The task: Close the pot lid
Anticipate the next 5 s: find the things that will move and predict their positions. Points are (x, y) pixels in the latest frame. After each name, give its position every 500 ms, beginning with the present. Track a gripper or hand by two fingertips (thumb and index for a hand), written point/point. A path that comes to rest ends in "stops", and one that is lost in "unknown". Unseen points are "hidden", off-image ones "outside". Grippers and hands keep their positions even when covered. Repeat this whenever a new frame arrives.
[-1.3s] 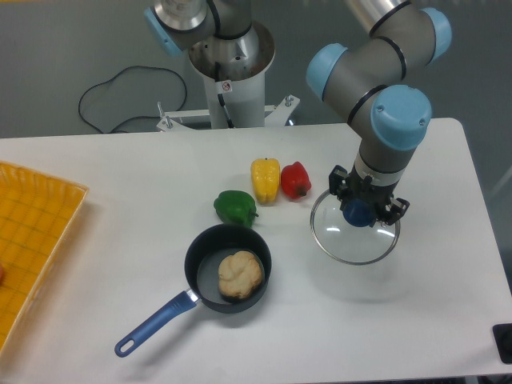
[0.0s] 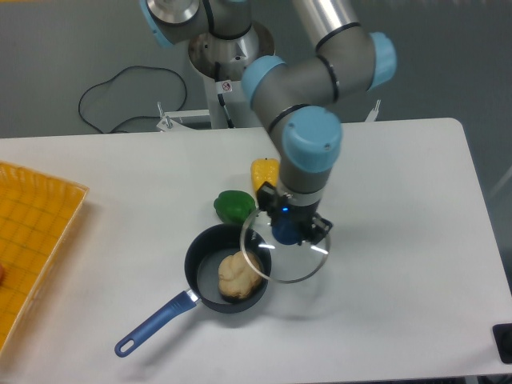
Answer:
glass lid with blue knob: (285, 245) (251, 250) (245, 248) (240, 250) (236, 253) (233, 256) (228, 260) stops
gripper: (296, 240)/(278, 227) (262, 245)/(245, 233) (254, 245)/(237, 232) (249, 247)/(233, 235) (246, 252)/(230, 239) (243, 254)/(227, 241) (237, 258)/(221, 246) stops

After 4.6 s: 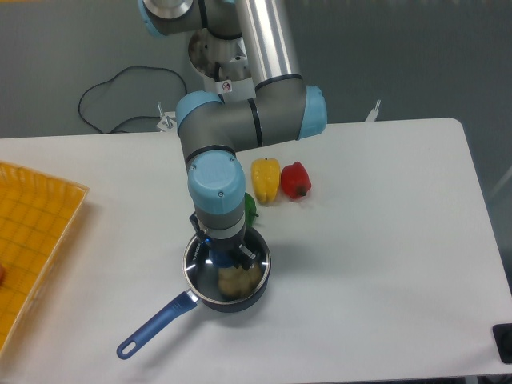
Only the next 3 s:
glass lid with blue knob: (226, 263) (226, 263) (226, 263) (226, 263) (226, 263) (226, 263) (258, 261)
dark saucepan with blue handle: (218, 276) (218, 276) (218, 276) (218, 276) (218, 276) (218, 276) (247, 274)
beige bread roll: (239, 275) (239, 275) (239, 275) (239, 275) (239, 275) (239, 275) (268, 274)
human hand: outside outside outside outside (122, 382)/(98, 374) (159, 356)/(133, 319) (193, 324)/(183, 300)
gripper: (236, 262)/(219, 249) (236, 262)/(219, 249) (240, 264)/(215, 245) (242, 265)/(213, 243) (241, 255)/(205, 229) (242, 212)/(204, 186) (338, 172)/(294, 152)

